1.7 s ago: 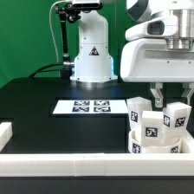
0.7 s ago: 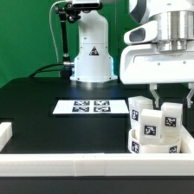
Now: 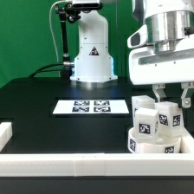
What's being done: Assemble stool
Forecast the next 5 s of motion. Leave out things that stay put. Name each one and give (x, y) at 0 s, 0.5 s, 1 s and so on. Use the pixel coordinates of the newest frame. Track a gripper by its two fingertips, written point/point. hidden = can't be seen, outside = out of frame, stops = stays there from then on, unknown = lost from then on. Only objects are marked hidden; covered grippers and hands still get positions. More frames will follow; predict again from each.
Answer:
white tagged stool leg: (170, 119) (168, 119) (166, 120) (165, 120) stops
white tagged stool leg: (147, 126) (141, 124) (138, 123) (137, 123) stops
white tagged stool leg: (144, 113) (148, 113) (149, 112) stops
gripper: (167, 107)/(182, 107) (168, 107)/(178, 107) (170, 106)/(178, 108) (172, 96)/(188, 97) (163, 98)/(191, 96) (159, 98)/outside (158, 99)/(192, 96) (163, 98)/(189, 95) (166, 101)/(178, 99) (166, 104)/(168, 100) (163, 110)/(165, 106)

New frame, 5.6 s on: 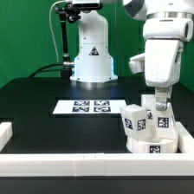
white tagged stool leg: (164, 121) (165, 121) (167, 122) (171, 122) (172, 122) (172, 121) (173, 121) (174, 121) (174, 120) (172, 120) (170, 120)
white tagged stool leg: (135, 122) (135, 122) (135, 122) (137, 123) (140, 125) (139, 124) (138, 123) (137, 121) (136, 119) (135, 118) (134, 116)
white tagged stool leg: (150, 113) (151, 113) (152, 113) (152, 113) (149, 114) (148, 114) (148, 114) (150, 113) (153, 112) (152, 111) (152, 109)
round white stool seat: (152, 143) (152, 143) (153, 143) (154, 144) (154, 144) (153, 144) (153, 143) (153, 142) (153, 140) (151, 139) (150, 138)
gripper: (162, 110)/(164, 107) (160, 109)/(167, 108) (157, 109)/(171, 108) (161, 108)/(179, 108) (165, 107)/(183, 108) (167, 107)/(184, 108) (169, 107)/(183, 108) (173, 106)/(180, 108) (177, 106)/(178, 108) (178, 106)/(172, 109) (179, 106)/(170, 109)

